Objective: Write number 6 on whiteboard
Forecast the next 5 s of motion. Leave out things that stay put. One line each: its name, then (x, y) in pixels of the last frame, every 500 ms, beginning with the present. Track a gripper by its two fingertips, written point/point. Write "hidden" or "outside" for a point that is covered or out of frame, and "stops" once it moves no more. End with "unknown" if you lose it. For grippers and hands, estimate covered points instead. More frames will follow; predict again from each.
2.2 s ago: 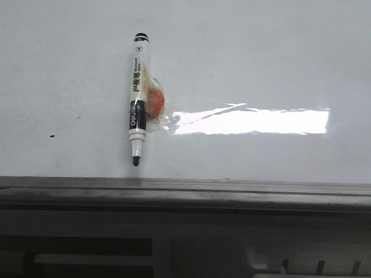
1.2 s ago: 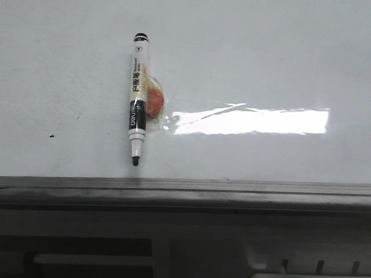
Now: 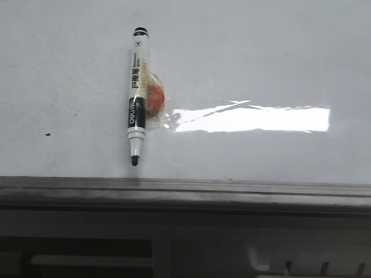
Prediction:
whiteboard marker with taped red magnet: (140, 98) (140, 98) (141, 98) (153, 92) (194, 85) (207, 100) (212, 100) (225, 89) (262, 60) (316, 6) (313, 18)
left gripper: outside outside outside (161, 128)/(139, 129) (164, 152)/(153, 125) (156, 176)/(150, 138) (165, 177)/(157, 136) (184, 148)/(169, 120) (219, 96)/(188, 96) outside outside
right gripper: outside outside outside outside outside (273, 78)/(283, 49) (201, 91)/(220, 73) (222, 73)/(235, 59) (248, 56)/(258, 42) outside (326, 4)/(331, 1)

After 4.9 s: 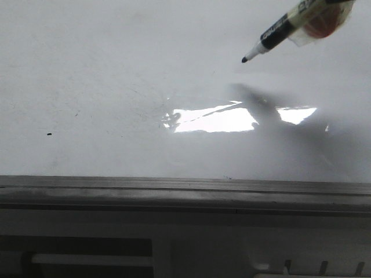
whiteboard marker with taped red magnet: (314, 14) (314, 28) (330, 56) (342, 74) (333, 30) (277, 43) (251, 138) (238, 131) (235, 84) (189, 89) (198, 86)
left gripper: outside outside outside outside outside outside (241, 227)/(217, 159) (225, 234)/(200, 162) (239, 159)/(212, 129) (207, 127)/(182, 129) (218, 120)/(192, 124)
right gripper: (332, 0)/(336, 0) (319, 16)/(323, 5) (337, 42)/(339, 29) (355, 76)/(357, 61) outside outside (252, 130)/(249, 96) (235, 116)/(238, 84) (299, 58)/(293, 26) outside outside

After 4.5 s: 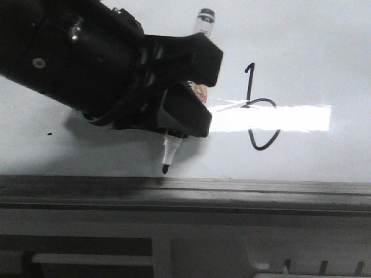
whiteboard marker with taped red magnet: (189, 89) (198, 86) (206, 83) (215, 80) (202, 88) (192, 95) (195, 95) (198, 97) (197, 100) stops
left gripper: (207, 127)/(182, 129) (218, 120)/(192, 124) (229, 114)/(203, 119) (239, 108)/(213, 114) (227, 115)/(202, 121) (220, 120)/(192, 127) (232, 116)/(189, 128) (238, 108)/(181, 124) (220, 89)/(158, 107) outside outside

